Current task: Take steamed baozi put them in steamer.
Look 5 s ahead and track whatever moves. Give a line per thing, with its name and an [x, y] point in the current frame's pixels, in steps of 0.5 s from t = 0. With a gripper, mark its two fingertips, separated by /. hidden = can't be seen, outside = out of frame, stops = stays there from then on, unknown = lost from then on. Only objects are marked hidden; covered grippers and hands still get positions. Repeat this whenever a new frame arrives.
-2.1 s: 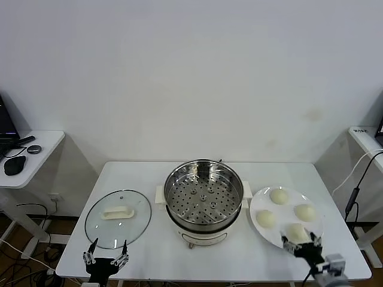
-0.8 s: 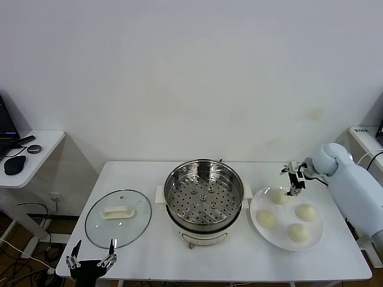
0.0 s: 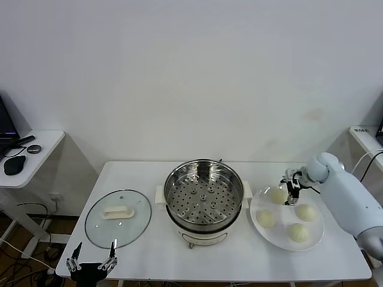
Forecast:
white baozi: [279, 196] [279, 196] [271, 183] [262, 170] [225, 153] [202, 163] [198, 173] [197, 178] stops
robot's left gripper: [81, 242]/[112, 242] [83, 242]/[114, 242] [84, 239]/[114, 239] [85, 235]/[115, 235] [83, 236]/[114, 235] [81, 238]/[112, 237] [83, 239]/[113, 238] [83, 239]/[113, 238] [85, 237]/[115, 236] [85, 237]/[115, 236] [85, 242]/[115, 240]
robot's right gripper: [279, 186]/[282, 204] [278, 189]/[281, 207] [277, 188]/[279, 200] [255, 163]/[260, 175] [213, 148]/[224, 157] [195, 162]/[208, 166] [191, 173]/[204, 176] [187, 173]/[207, 179] [203, 144]/[220, 161] [256, 163]/[263, 183] [268, 193]/[274, 213]

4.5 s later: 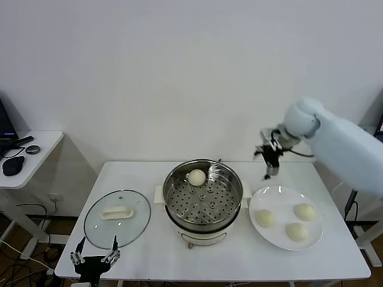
white baozi: [266, 219] [266, 219] [266, 219] [265, 218] [264, 217] [267, 209] [264, 195] [233, 169] [191, 180] [182, 193] [180, 197]
robot's left gripper: [85, 237]/[115, 236] [85, 242]/[115, 240] [87, 243]/[116, 242] [87, 244]/[116, 243] [88, 243]/[117, 242] [88, 243]/[118, 243] [91, 237]/[120, 237] [91, 232]/[121, 232] [91, 230]/[122, 229] [92, 228]/[123, 228] [92, 227]/[123, 226]
robot's right gripper: [256, 163]/[263, 183] [268, 193]/[274, 213] [269, 206]/[274, 227] [266, 209]/[269, 229] [264, 207]/[267, 227] [266, 211]/[267, 222] [266, 187]/[267, 198] [228, 160]/[230, 173] [187, 174]/[191, 187] [180, 189]/[184, 201] [177, 188]/[181, 204]

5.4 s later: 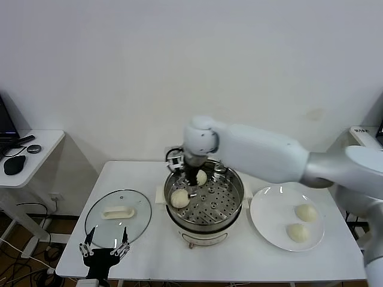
white baozi: [298, 233] [298, 233] [298, 233] [298, 233] [298, 233] [298, 233] [286, 216] [266, 189] [246, 162] [231, 164] [219, 185]
robot's left gripper: [94, 228]/[125, 227] [93, 226]/[123, 227] [90, 233]/[121, 233] [88, 239]/[118, 238] [87, 241]/[117, 240] [87, 241]/[118, 240] [88, 240]/[118, 239] [92, 235]/[121, 235] [86, 227]/[117, 226] stops
robot's right gripper: [185, 177]/[190, 199] [251, 166]/[256, 189] [297, 197]/[306, 221] [299, 215]/[309, 237] [295, 221]/[304, 242] [295, 223]/[303, 244] [295, 225]/[302, 241] [295, 215]/[298, 225] [257, 163]/[260, 172] [201, 150]/[209, 158] [197, 184]/[208, 187]

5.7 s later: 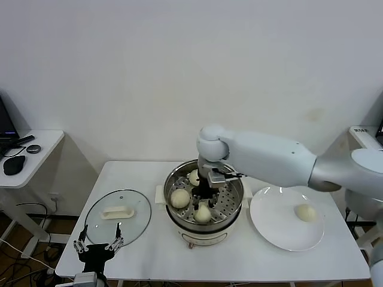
robot's left gripper: [87, 225]/[117, 223] [88, 224]/[118, 223] [90, 223]/[120, 222] [91, 226]/[120, 225] [89, 233]/[118, 232] [90, 236]/[119, 235] [91, 237]/[119, 236] stops
robot's right gripper: [197, 215]/[208, 214] [189, 213]/[209, 211] [198, 170]/[221, 181] [268, 148]/[278, 169] [295, 169]/[303, 189] [304, 189]/[311, 208] [304, 199]/[312, 218] [304, 202]/[311, 221] [303, 204]/[310, 223] [302, 205]/[309, 223] [303, 207]/[307, 220]

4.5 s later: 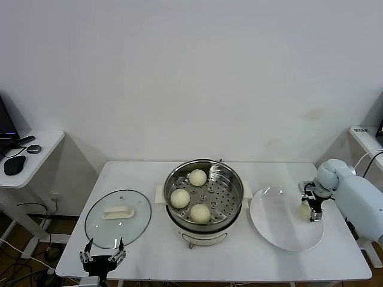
white baozi: [306, 213] [306, 212] [307, 202] [298, 180] [263, 163] [248, 172] [233, 181] [221, 188] stops
robot's left gripper: [93, 238]/[121, 237] [93, 238]/[121, 237] [92, 234]/[121, 234] [92, 227]/[121, 227] [95, 225]/[124, 225] [96, 224]/[125, 224] [96, 223]/[125, 223] [96, 223]/[125, 223] [94, 223]/[123, 222] [89, 222]/[119, 221] [90, 215]/[120, 213]
robot's right gripper: [302, 205]/[309, 223] [303, 207]/[307, 220] [305, 200]/[309, 213] [298, 174]/[303, 188] [261, 158]/[266, 171] [229, 167]/[233, 180] [219, 180]/[222, 193] [221, 182]/[223, 196] [221, 174]/[224, 194] [235, 152]/[234, 173] [258, 126]/[244, 143]

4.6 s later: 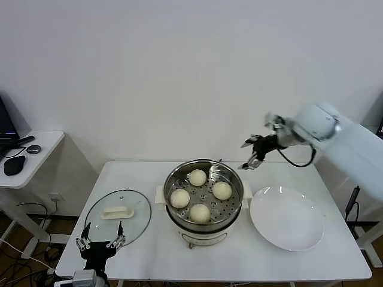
robot's left gripper: [90, 222]/[120, 221] [89, 212]/[120, 211] [86, 198]/[116, 201] [96, 189]/[115, 200] [109, 202]/[114, 215] [110, 204]/[115, 217] [112, 198]/[115, 212] [112, 194]/[115, 207] [109, 191]/[113, 204] [111, 194]/[113, 202] [110, 197]/[110, 198]
robot's right gripper: [241, 147]/[237, 168] [265, 123]/[249, 137] [303, 160]/[282, 159] [313, 193]/[291, 189] [312, 204]/[290, 199] [312, 207]/[290, 202] [312, 209]/[290, 203] [313, 210]/[292, 204] [313, 211]/[291, 206] [312, 212]/[291, 206] [309, 212]/[288, 206]

